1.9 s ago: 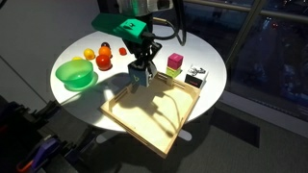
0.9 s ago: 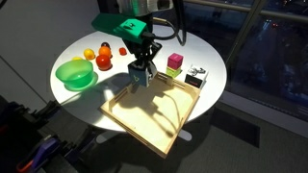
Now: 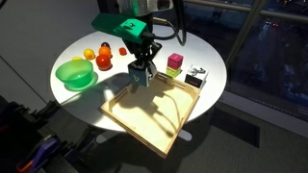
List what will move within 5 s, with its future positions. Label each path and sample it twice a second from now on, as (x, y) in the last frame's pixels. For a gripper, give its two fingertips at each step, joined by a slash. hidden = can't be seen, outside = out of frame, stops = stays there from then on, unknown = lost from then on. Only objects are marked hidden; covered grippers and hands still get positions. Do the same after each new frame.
blue cube box with number 4: (142, 74) (142, 74) (142, 74) (142, 74) (142, 74) (141, 75) (140, 73) (135, 70) (129, 69) (122, 69) (115, 69)
gripper: (146, 67)/(141, 65) (146, 67)/(141, 65) (146, 67)/(141, 65) (146, 67)/(141, 65) (148, 68)/(138, 64) (147, 69)/(138, 65) (144, 67)/(139, 66) (139, 64)/(135, 62) (132, 60)/(128, 59) (125, 59)/(121, 58) (118, 62)/(114, 61)

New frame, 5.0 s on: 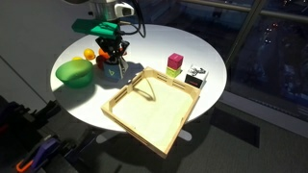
blue cube box with number 4: (115, 69) (114, 77) stops
gripper: (118, 62)/(114, 61) (118, 75)/(114, 74) (119, 77)/(115, 76) (124, 77)/(112, 74) (126, 77)/(109, 72) (126, 77)/(109, 72) (126, 77)/(109, 72) (126, 77)/(109, 72) (126, 77)/(109, 72) (125, 76)/(108, 72) (122, 66)/(105, 63)

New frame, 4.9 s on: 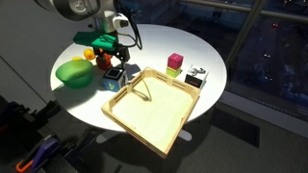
gripper: (123, 68)/(106, 64) (118, 60)/(100, 57) (117, 52)/(98, 50) (118, 45)/(99, 43) (116, 46)/(97, 44) (114, 48)/(95, 44) (115, 43)/(95, 39) (113, 36)/(93, 33) (113, 37)/(93, 34) (112, 33)/(92, 30) (109, 17)/(88, 15)

